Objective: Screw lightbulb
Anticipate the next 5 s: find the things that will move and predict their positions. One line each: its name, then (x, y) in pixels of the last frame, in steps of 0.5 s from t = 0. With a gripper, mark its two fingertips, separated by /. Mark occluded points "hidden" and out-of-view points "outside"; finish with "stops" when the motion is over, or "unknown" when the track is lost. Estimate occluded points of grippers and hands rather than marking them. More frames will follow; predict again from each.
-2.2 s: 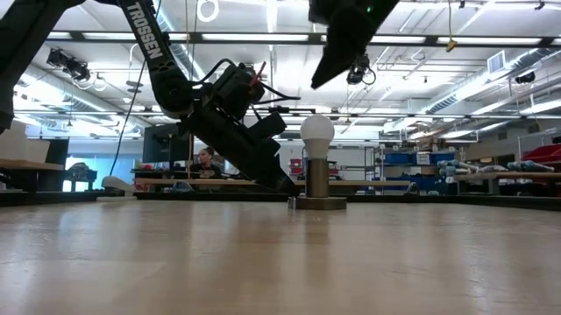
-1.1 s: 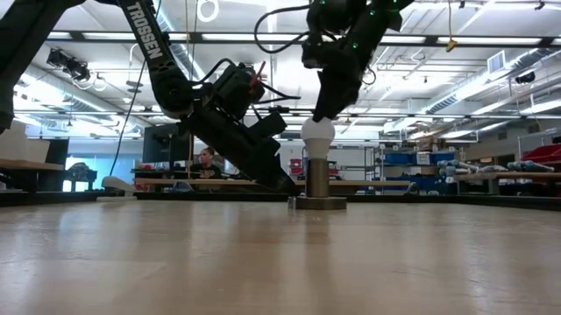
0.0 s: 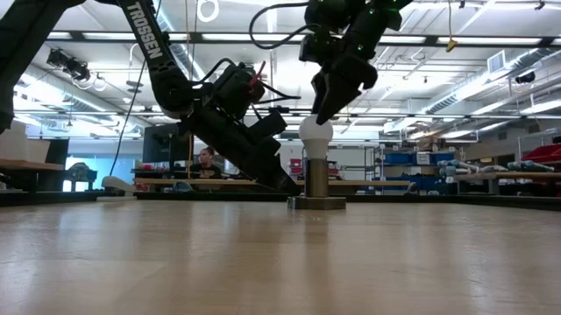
robot's right gripper: (319, 124)/(311, 124) (316, 128)/(323, 132) (307, 117)/(314, 123) (309, 116)/(313, 120) (311, 118)/(312, 117) (309, 123)/(308, 125) (307, 120)/(314, 125) (314, 109)/(304, 109) (315, 121)/(305, 119) (310, 119)/(313, 123) (305, 99)/(298, 99)

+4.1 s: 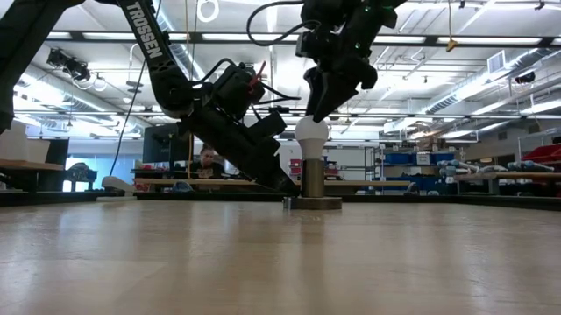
robot's right gripper: (315, 121)/(306, 120) (309, 119)/(314, 123) (306, 103)/(298, 105) (312, 119)/(305, 121) (304, 128)/(311, 134) (304, 99)/(298, 103) (314, 116)/(307, 116) (308, 111)/(306, 108) (312, 111)/(305, 112) (311, 126)/(303, 127) (302, 125)/(312, 130)

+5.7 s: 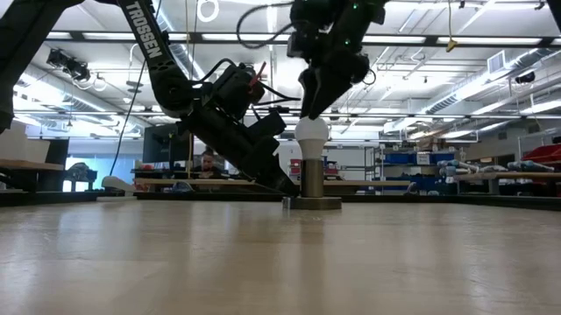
robot's right gripper: (311, 117)/(301, 118) (309, 127)/(308, 130) (294, 112)/(302, 118) (307, 113)/(299, 118) (310, 128)/(308, 133) (299, 125)/(312, 135) (318, 117)/(303, 119) (315, 129)/(305, 131) (306, 124)/(316, 130) (316, 113)/(302, 114) (318, 126)/(308, 128)

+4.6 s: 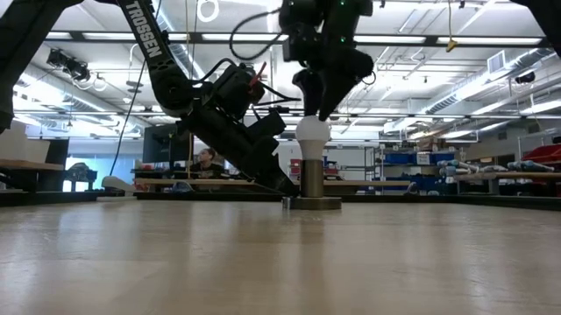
robot's right gripper: (321, 119)/(306, 121) (316, 127)/(310, 129) (308, 121)/(316, 128) (313, 112)/(299, 114) (321, 130)/(304, 130) (306, 129)/(314, 134) (303, 108)/(300, 112) (318, 110)/(307, 113) (321, 113)/(308, 117) (318, 122)/(307, 125) (303, 120)/(312, 126)

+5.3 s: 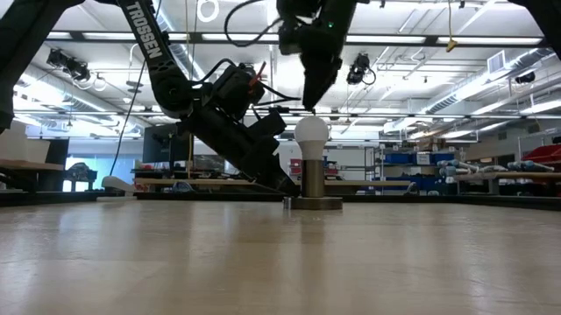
robot's right gripper: (305, 106)/(307, 111) (320, 120)/(309, 123) (312, 121)/(309, 125) (310, 115)/(314, 120) (314, 118)/(305, 121) (316, 127)/(311, 129) (311, 114)/(306, 117) (311, 113)/(306, 114) (298, 108)/(294, 109) (295, 108)/(293, 106) (307, 111)/(301, 111)

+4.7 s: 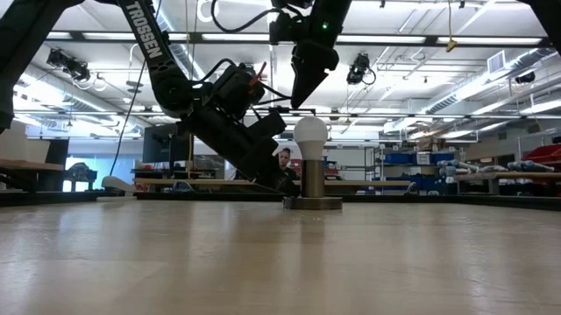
robot's right gripper: (294, 107)/(292, 104) (308, 111)/(301, 113) (313, 123)/(308, 129) (307, 131)/(317, 138) (313, 114)/(312, 120) (312, 125)/(305, 126) (304, 123)/(313, 130) (302, 101)/(298, 106) (314, 124)/(307, 126) (305, 121)/(312, 126) (314, 113)/(302, 111)

